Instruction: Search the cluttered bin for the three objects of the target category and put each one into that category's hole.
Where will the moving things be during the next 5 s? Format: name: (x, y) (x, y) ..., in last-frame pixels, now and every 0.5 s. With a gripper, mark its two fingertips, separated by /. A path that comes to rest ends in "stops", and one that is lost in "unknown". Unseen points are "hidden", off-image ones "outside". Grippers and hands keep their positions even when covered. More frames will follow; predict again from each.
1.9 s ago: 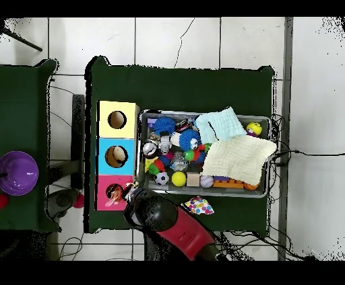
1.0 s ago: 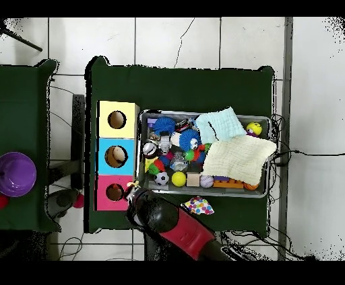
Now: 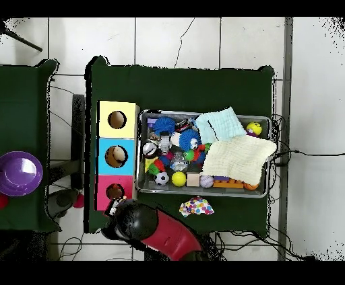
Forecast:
yellow plush keychain: (120, 202) (135, 176) (132, 169) (118, 179) (112, 190) (110, 195) (106, 198) (104, 199) stops
purple bowl: (20, 174) (12, 172) (2, 167) (0, 158) (0, 147) hidden hidden hidden hidden hidden hidden
gripper: (122, 207)/(122, 207) (135, 180)/(135, 180) (128, 173)/(128, 173) (117, 182)/(117, 182) (112, 196)/(112, 196) (111, 200)/(111, 200) (108, 202)/(108, 202) stops

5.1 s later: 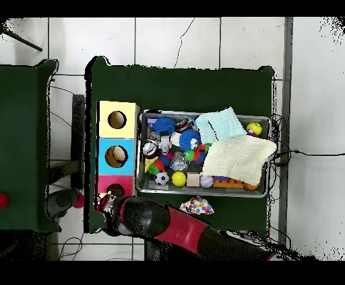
yellow plush keychain: (103, 199) (105, 196) (109, 191) stops
gripper: (107, 202)/(107, 202) (101, 201)/(112, 205) (101, 201)/(112, 204) (102, 200)/(112, 204) (102, 200)/(113, 203) (109, 202)/(120, 205) (126, 201)/(138, 202) (155, 179)/(167, 180) (182, 163)/(194, 162) (203, 153)/(215, 151) (237, 146)/(250, 144)

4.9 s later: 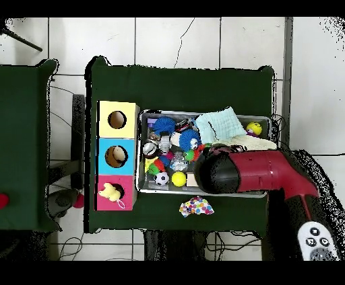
gripper: (222, 148)/(235, 147) (253, 144)/(266, 142) (253, 145)/(265, 143) (244, 147)/(255, 146) (237, 149)/(249, 148) (240, 146)/(251, 144) (249, 141)/(260, 139) (251, 138)/(262, 135) (245, 139)/(255, 137) (246, 139)/(253, 138) (246, 143)/(246, 143)

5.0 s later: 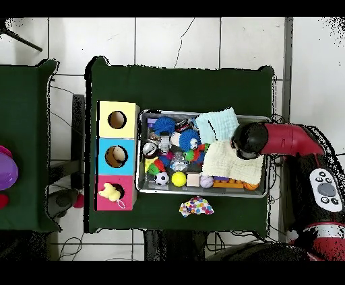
cream cloth: (236, 159) (234, 159) (230, 159) (224, 157) (218, 157) stops
light blue cloth: (218, 126) (217, 126) (215, 125) (210, 121) (206, 120) stops
purple bowl: (0, 171) (6, 179) stops
gripper: (246, 143)/(246, 143) (240, 142)/(240, 142) (229, 141)/(229, 141) (216, 138)/(216, 138) (205, 138)/(207, 138) (193, 138)/(202, 139) (199, 144)/(210, 144) (220, 147)/(233, 147) (241, 135)/(254, 133) (246, 118)/(258, 115) (241, 118)/(252, 115)

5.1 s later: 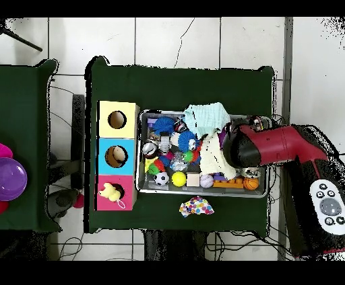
gripper: (240, 119)/(251, 115) (238, 127)/(249, 124) (249, 133)/(259, 131) (249, 133)/(260, 132) (244, 132)/(255, 131) (238, 134)/(248, 133) (237, 135)/(248, 134) (241, 134)/(251, 133) (243, 132)/(254, 130) (236, 126)/(246, 123) (234, 129)/(243, 126)

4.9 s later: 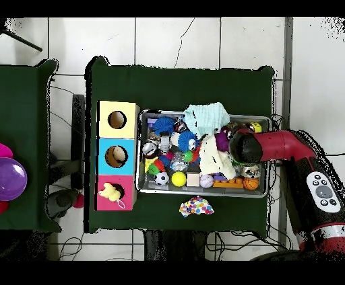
purple spiky ball: (224, 141) (225, 141) (226, 141) (227, 136) (228, 134) (228, 134) (228, 134) (228, 134) (228, 132) stops
gripper: (234, 129)/(243, 126) (238, 131)/(248, 128) (239, 130)/(249, 127) (247, 136)/(258, 133) (268, 139)/(280, 138) (267, 137)/(279, 135) (252, 137)/(263, 136) (246, 137)/(256, 136) (242, 135)/(252, 134) (239, 137)/(250, 135) (243, 138)/(253, 136)

